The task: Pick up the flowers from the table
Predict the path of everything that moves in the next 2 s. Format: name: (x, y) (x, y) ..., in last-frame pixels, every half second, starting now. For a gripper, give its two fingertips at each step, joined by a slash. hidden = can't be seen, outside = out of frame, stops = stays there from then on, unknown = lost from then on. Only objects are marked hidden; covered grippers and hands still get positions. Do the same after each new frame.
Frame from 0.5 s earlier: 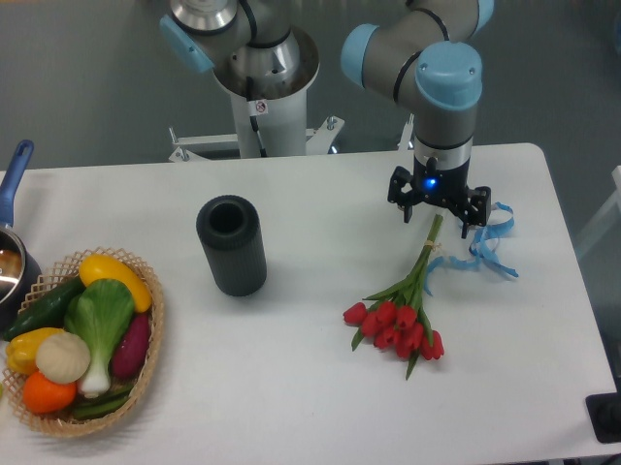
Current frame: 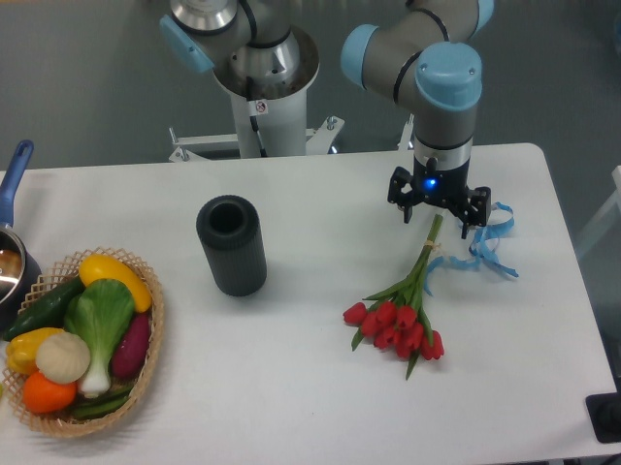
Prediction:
red tulip bouquet: (401, 310) (401, 310) (401, 310) (399, 308) (394, 299)
gripper: (463, 233)/(410, 219) (459, 248)/(408, 234) (434, 274)/(388, 256) (422, 275)/(396, 264) (418, 260)/(418, 260)

